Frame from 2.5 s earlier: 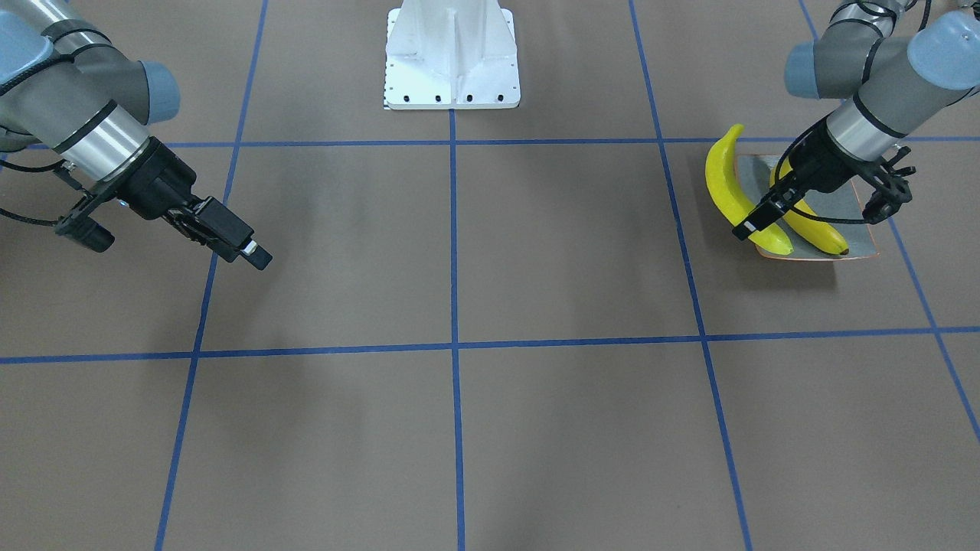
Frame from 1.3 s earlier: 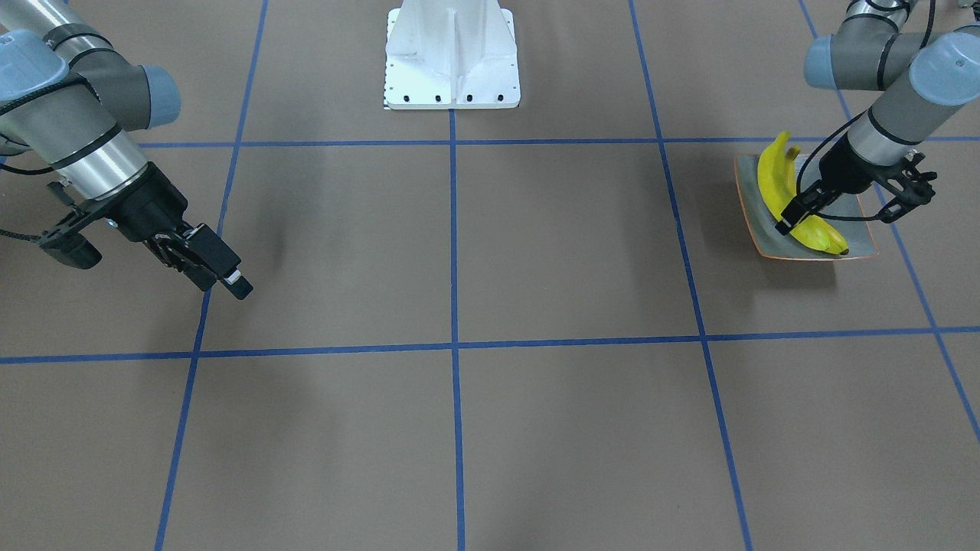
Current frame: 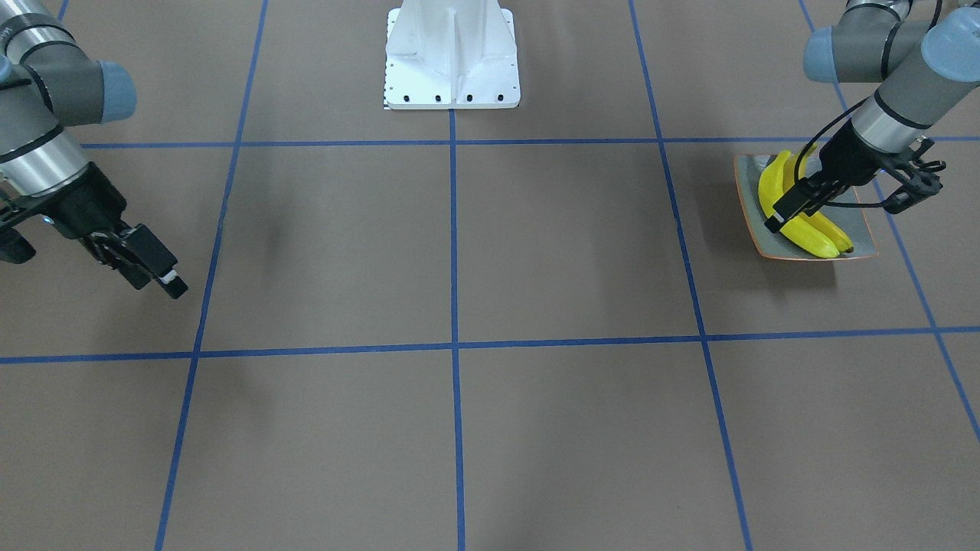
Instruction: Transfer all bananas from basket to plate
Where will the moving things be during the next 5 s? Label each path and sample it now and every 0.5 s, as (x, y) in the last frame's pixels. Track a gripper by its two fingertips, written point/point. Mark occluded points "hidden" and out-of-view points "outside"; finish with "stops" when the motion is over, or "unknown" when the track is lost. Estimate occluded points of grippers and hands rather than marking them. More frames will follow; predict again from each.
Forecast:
robot's left gripper: (802, 215)/(769, 230) (781, 226)/(746, 236) (772, 231)/(736, 239) (771, 231)/(735, 240) (770, 231)/(735, 240) (769, 229)/(734, 239) (765, 219)/(731, 227) (762, 212)/(730, 221) stops
robot's right gripper: (180, 294)/(145, 286) (18, 271)/outside outside outside outside outside outside outside outside outside outside

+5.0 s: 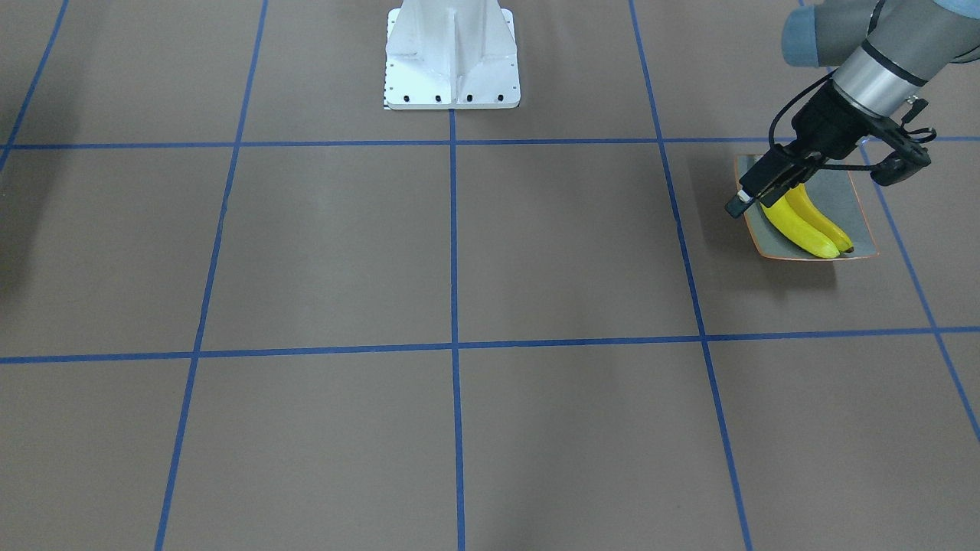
yellow banana: hidden hidden hidden (58, 257) (171, 240) (340, 214) (389, 203) (436, 190) (459, 172) (466, 163) (465, 160)
robot's left gripper: (761, 206)/(730, 214) (757, 206)/(727, 215) (747, 210)/(718, 220) (697, 225)/(668, 237) (640, 224)/(609, 237) (594, 212)/(560, 224) (546, 190)/(509, 199) (509, 183)/(468, 191) (495, 182)/(453, 191) (492, 182)/(449, 190) (482, 181)/(446, 189)
robot's right gripper: outside outside outside (8, 239)/outside (245, 211)/(218, 216) (356, 185)/(330, 193) (408, 173)/(382, 183) (452, 152)/(426, 166) (474, 135)/(450, 150) (480, 121)/(456, 138) (482, 118)/(458, 136)

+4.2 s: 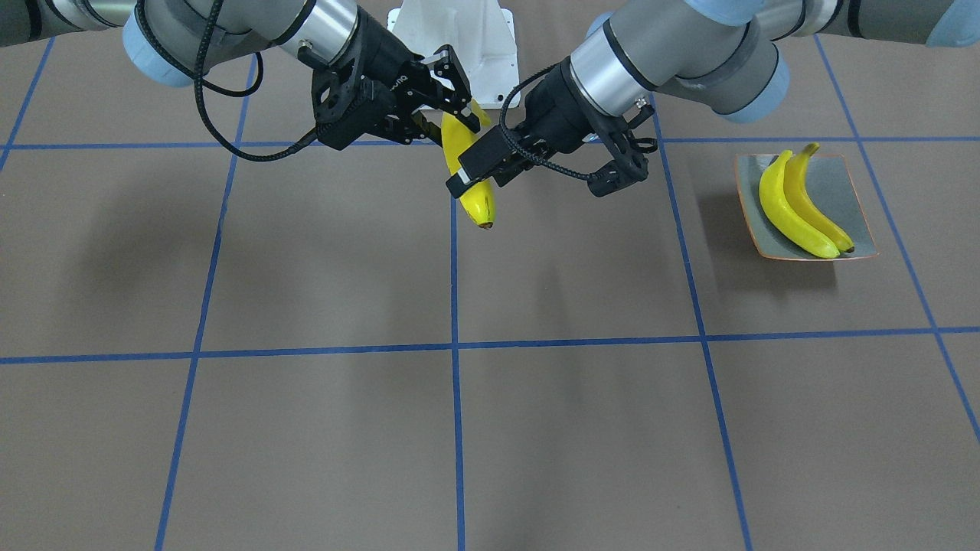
yellow banana: (467, 165) (466, 162) (465, 158) (464, 155) (488, 152) (514, 150) (632, 172) (723, 189) (757, 196) (790, 202) (795, 204)
robot's left gripper: (494, 182)/(452, 191) (488, 181)/(447, 189) (473, 183)/(449, 189) (468, 180)/(449, 184) (472, 183)/(455, 186) (519, 184)/(505, 188) (652, 203)/(643, 210) (734, 221)/(724, 229) (786, 223)/(772, 230) (811, 228)/(795, 236) (800, 229)/(785, 237)
robot's right gripper: (478, 129)/(454, 145) (481, 119)/(457, 137) (481, 118)/(458, 136) (482, 116)/(450, 139) (479, 98)/(430, 138) (419, 116)/(373, 153) (332, 177)/(288, 199) (254, 231)/(211, 239) (224, 259)/(180, 261) stops

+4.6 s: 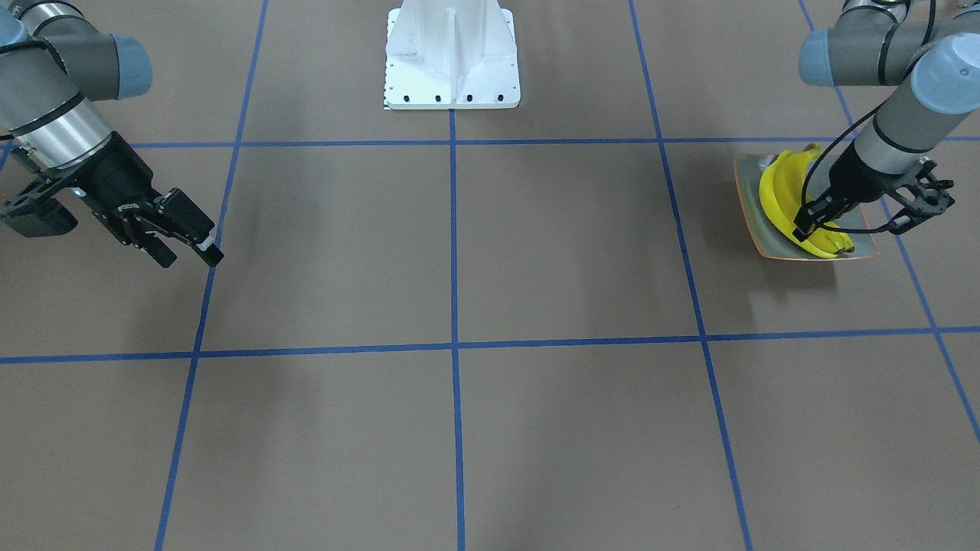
robot's left gripper: (813, 229)/(796, 238) (797, 228)/(781, 237) (797, 227)/(780, 235) (811, 216)/(771, 237) (790, 214)/(747, 228) (767, 219)/(722, 230) (760, 221)/(716, 232) stops
robot's right gripper: (219, 264)/(176, 264) (216, 264)/(173, 264) (215, 263)/(173, 263) (214, 262)/(171, 262) (134, 267)/(89, 264) (2, 257)/outside outside outside outside outside outside

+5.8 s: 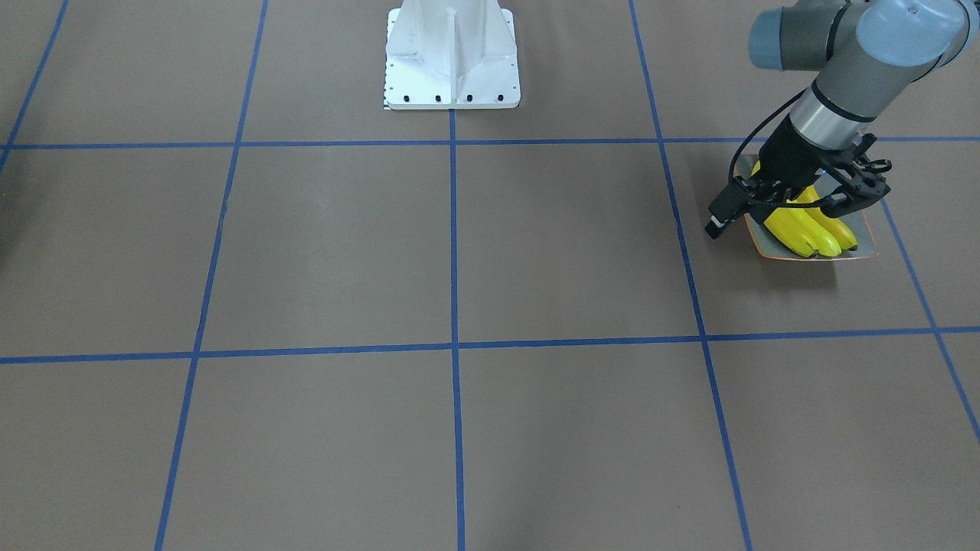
robot's left gripper: (753, 222)/(711, 235) (751, 222)/(709, 234) (746, 220)/(705, 233) (745, 220)/(704, 233) (745, 220)/(704, 233) (743, 220)/(703, 232) (739, 219)/(700, 230) (736, 217)/(698, 228) stops

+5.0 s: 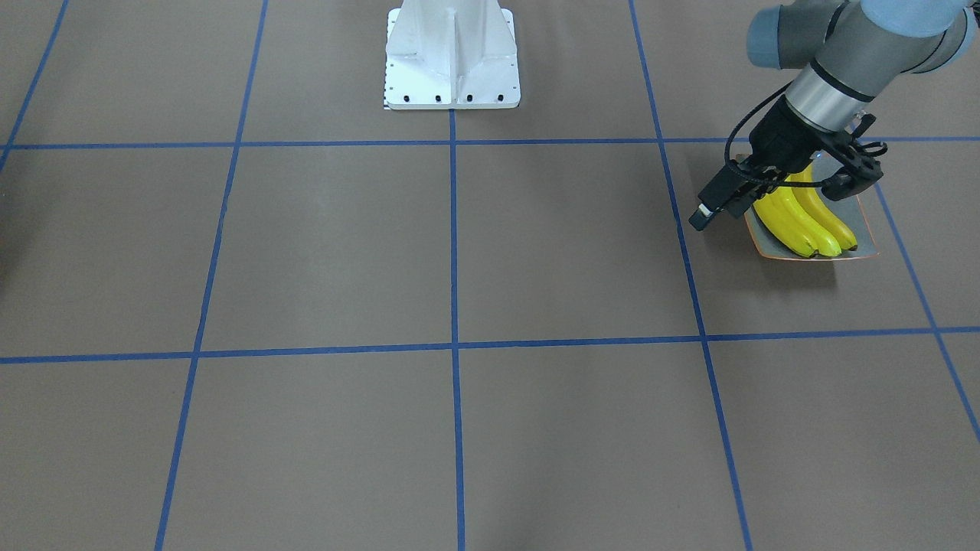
long yellow banana: hidden hidden hidden hidden hidden hidden (90, 309) (187, 319) (265, 316) (317, 304) (356, 286)
robot's left gripper: (730, 216)/(694, 227) (728, 217)/(693, 228) (725, 216)/(690, 227) (722, 217)/(686, 227) (708, 219)/(673, 230) (651, 215)/(618, 229) (585, 206)/(555, 226) (525, 202)/(499, 228) (485, 204)/(468, 236) (473, 212)/(469, 250) (456, 214)/(458, 250)
robot's right gripper: outside outside outside outside outside outside (29, 358)/(13, 341) (130, 358)/(119, 337) (204, 351)/(197, 326) (282, 327)/(276, 302) (325, 302)/(320, 278)

